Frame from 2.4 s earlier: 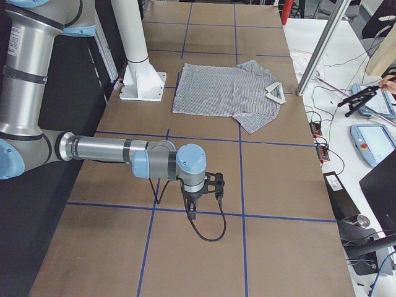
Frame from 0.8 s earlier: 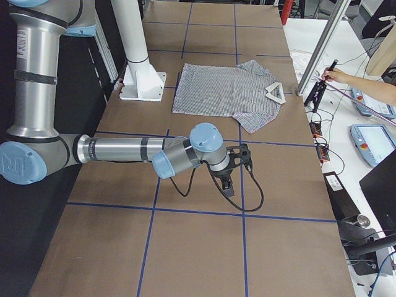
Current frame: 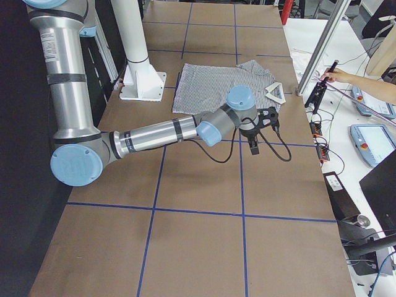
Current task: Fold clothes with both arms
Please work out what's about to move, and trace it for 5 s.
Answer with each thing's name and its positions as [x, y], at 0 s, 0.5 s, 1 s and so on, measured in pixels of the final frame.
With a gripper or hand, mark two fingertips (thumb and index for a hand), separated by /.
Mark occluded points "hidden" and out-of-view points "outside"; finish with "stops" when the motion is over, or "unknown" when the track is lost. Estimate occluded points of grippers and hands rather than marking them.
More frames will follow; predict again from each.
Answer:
human hand: [326, 73]/[321, 79] [325, 83]/[322, 89] [325, 92]/[323, 100] outside outside outside outside outside outside outside outside
robot's right gripper: [252, 133]/[256, 152] [256, 109]/[257, 122] [258, 110]/[259, 120] [254, 117]/[254, 125] [251, 124]/[251, 132] [250, 127]/[250, 135] [249, 129]/[249, 135] [249, 132]/[249, 133] [250, 128]/[250, 128] [253, 108]/[253, 108] [249, 95]/[249, 95]

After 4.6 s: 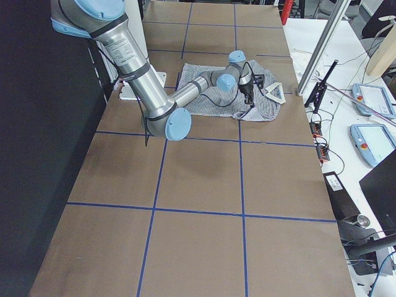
robot's left gripper: outside outside outside outside outside [255, 13]/[249, 18] [257, 32]/[255, 37] [254, 49]/[254, 53] [252, 58]/[252, 61] stops
robot's right gripper: [252, 104]/[252, 104] [249, 94]/[249, 94] [250, 90]/[250, 90] [254, 81]/[250, 88] [269, 84]/[269, 94] [271, 112]/[277, 127] [262, 139]/[270, 157] [258, 143]/[266, 162] [256, 145]/[264, 163] [255, 146]/[263, 165] [254, 148]/[262, 167]

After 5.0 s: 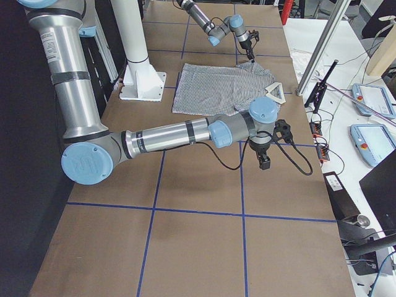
robot's left gripper: [253, 60]/[253, 64] [253, 62]/[253, 62] [255, 61]/[255, 61] [254, 62]/[254, 63] [252, 74]/[252, 74] [250, 76]/[250, 79] [243, 63]/[240, 70] [229, 49]/[225, 55] [212, 48]/[209, 53] [196, 60]/[195, 62] [189, 63]/[188, 65]
robot's right gripper: [254, 148]/[262, 167] [254, 148]/[261, 167] [253, 148]/[261, 166] [254, 147]/[261, 166] [254, 148]/[261, 166] [254, 144]/[261, 163] [246, 115]/[249, 132] [214, 96]/[213, 110] [187, 92]/[183, 104] stops

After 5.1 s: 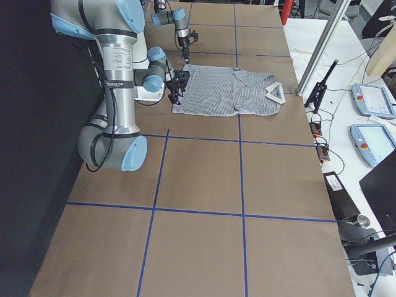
robot's right gripper: [184, 92]/[180, 105] [184, 92]/[180, 105] [184, 93]/[180, 105] [185, 93]/[180, 105] [185, 93]/[180, 105] [185, 93]/[180, 105] [185, 93]/[180, 105] [185, 93]/[180, 105] [184, 96]/[180, 108] [179, 105]/[175, 114] [173, 107]/[170, 114]

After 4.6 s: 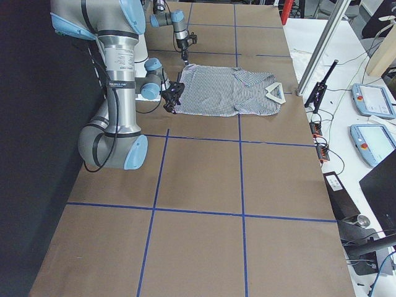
striped polo shirt: [225, 92] [225, 92] [226, 92] [226, 92] [226, 92] [226, 92] [226, 91] [222, 89] [218, 87] [222, 88] [229, 90]
robot's left gripper: [188, 67]/[188, 67] [189, 66]/[189, 66] [190, 66]/[190, 66] [191, 66]/[191, 66] [191, 65]/[191, 66] [191, 66]/[191, 66] [191, 64]/[191, 64] [182, 45]/[181, 45] [179, 37]/[179, 37] [202, 38]/[202, 38] [224, 39]/[224, 40]
robot's right gripper: [178, 106]/[174, 114] [173, 107]/[170, 114] [176, 108]/[173, 113] [178, 108]/[176, 113] [179, 107]/[177, 113] [179, 109]/[178, 112] [179, 110]/[179, 110] [172, 92]/[172, 92] [171, 77]/[171, 78] [192, 77]/[192, 77] [213, 84]/[213, 84]

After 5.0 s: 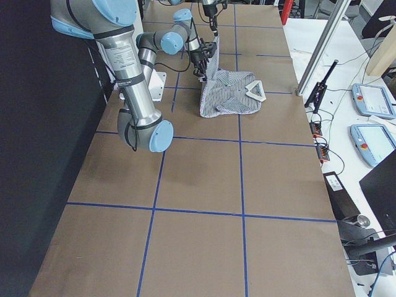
striped polo shirt: [229, 90] [230, 91] [231, 92] [232, 92] [232, 93] [232, 93] [232, 93] [232, 93] [232, 93] [236, 83] [240, 73]
robot's left gripper: [224, 39]/[224, 39] [238, 52]/[238, 52] [246, 60]/[246, 60] [247, 64]/[247, 64] [242, 56]/[240, 62] [224, 56]/[220, 62] [213, 65]/[211, 68] [212, 68]/[210, 70] [211, 69]/[211, 69] [226, 59]/[226, 59] [252, 52]/[252, 52]
robot's right gripper: [213, 84]/[213, 84] [235, 96]/[235, 96] [245, 108]/[245, 108] [246, 116]/[245, 116] [247, 112]/[246, 119] [247, 108]/[246, 119] stops

